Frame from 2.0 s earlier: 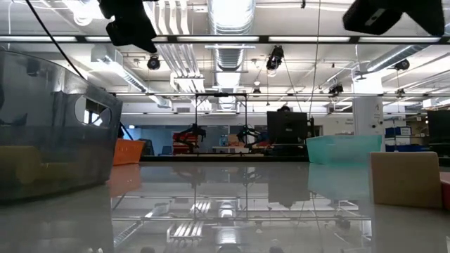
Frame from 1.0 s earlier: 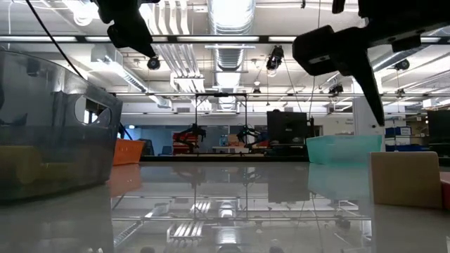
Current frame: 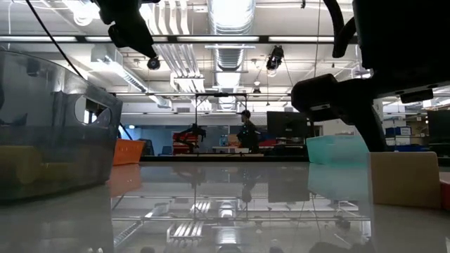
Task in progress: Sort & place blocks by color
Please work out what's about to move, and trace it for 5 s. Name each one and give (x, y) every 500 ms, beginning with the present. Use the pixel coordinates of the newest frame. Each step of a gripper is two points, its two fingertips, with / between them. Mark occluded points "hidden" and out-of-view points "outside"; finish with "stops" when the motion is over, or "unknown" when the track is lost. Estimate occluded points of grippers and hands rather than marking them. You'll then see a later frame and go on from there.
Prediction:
red block: (448, 191) (422, 192) (408, 175) (355, 110) (309, 93) (315, 105) hidden hidden hidden hidden hidden
square wooden block: (406, 179) (362, 178) (347, 176) (340, 176) stops
robot's left gripper: (152, 56)/(151, 45) (152, 56)/(151, 46) (153, 56)/(151, 46) (154, 56)/(153, 47) (164, 50)/(166, 41) (167, 50)/(169, 42) (167, 51)/(169, 43) stops
robot's right gripper: outside/(395, 181) outside/(404, 185) (443, 167)/(402, 168) (386, 103)/(365, 105) (316, 94)/(321, 96) (315, 107)/(324, 109) (326, 127)/(335, 128) (340, 142)/(350, 142) (338, 141)/(350, 141) (323, 106)/(333, 111) (318, 63)/(329, 72)

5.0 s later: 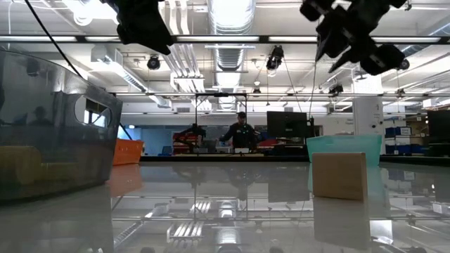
flat wooden block: hidden hidden hidden hidden hidden hidden hidden (443, 121) (321, 53) (265, 23) hidden
robot's left gripper: (167, 53)/(170, 45) (168, 52)/(170, 45) (168, 52)/(170, 45) (169, 51)/(170, 45) (169, 51)/(170, 45) (169, 52)/(170, 45) (169, 52)/(170, 45) (169, 50)/(171, 43) (186, 29)/(188, 17) outside outside
robot's right gripper: (318, 63)/(329, 72) (376, 19)/(395, 32) outside outside outside outside outside outside (322, 45)/(325, 56) (260, 10)/(263, 23) outside

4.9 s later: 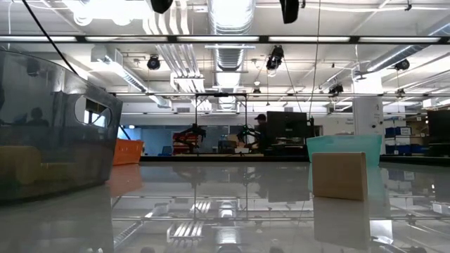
robot's left gripper: outside outside outside outside (210, 28)/(214, 19) (124, 107)/(132, 106) (100, 133)/(105, 134) (98, 135)/(106, 136) (111, 113)/(119, 112) (156, 59)/(166, 49) (197, 5)/outside
robot's right gripper: outside outside outside outside outside/(261, 12) outside/(264, 9) outside/(265, 12) outside/(265, 12) outside/(279, 22) outside/(309, 24) outside/(362, 18)

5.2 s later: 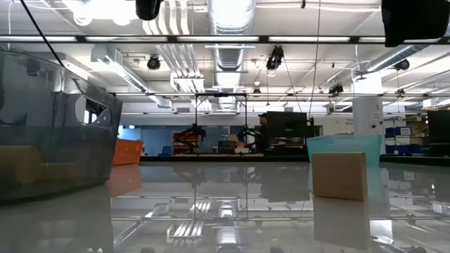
square wooden block: (340, 176) (340, 176) (322, 173) (303, 170) (250, 168) (134, 168) (134, 168) (134, 168) (133, 167) (172, 132) (162, 108)
robot's right gripper: (385, 1)/(389, 39) (435, 47)/(399, 76) (346, 142)/(327, 149) (335, 176)/(325, 176) (315, 169)/(312, 170) (247, 124)/(247, 128) (168, 116)/(174, 124) (141, 157)/(150, 160) (126, 159)/(134, 160) (153, 135)/(156, 139) (180, 66)/(184, 73)

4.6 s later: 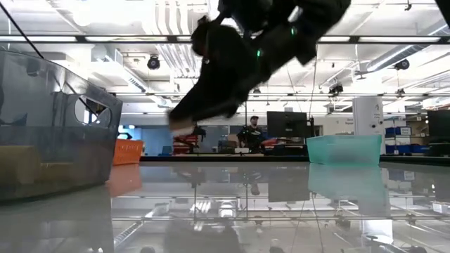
square wooden block: (181, 124) (158, 104) (137, 93) (127, 118) hidden hidden hidden hidden hidden hidden hidden
robot's left gripper: outside outside outside outside outside outside (96, 4)/(94, 2) (93, 37)/(93, 37) (97, 35)/(97, 35) (100, 44)/(100, 44) (100, 45)/(100, 45)
robot's right gripper: (169, 120)/(171, 124) (173, 63)/(178, 70) (133, 85)/(139, 92) (124, 117)/(131, 123) (121, 116)/(132, 125) (124, 53)/(132, 63) (173, 37)/(177, 48) (245, 40)/(245, 48) (300, 45)/(299, 51) (339, 39)/(336, 45) (356, 35)/(348, 41)

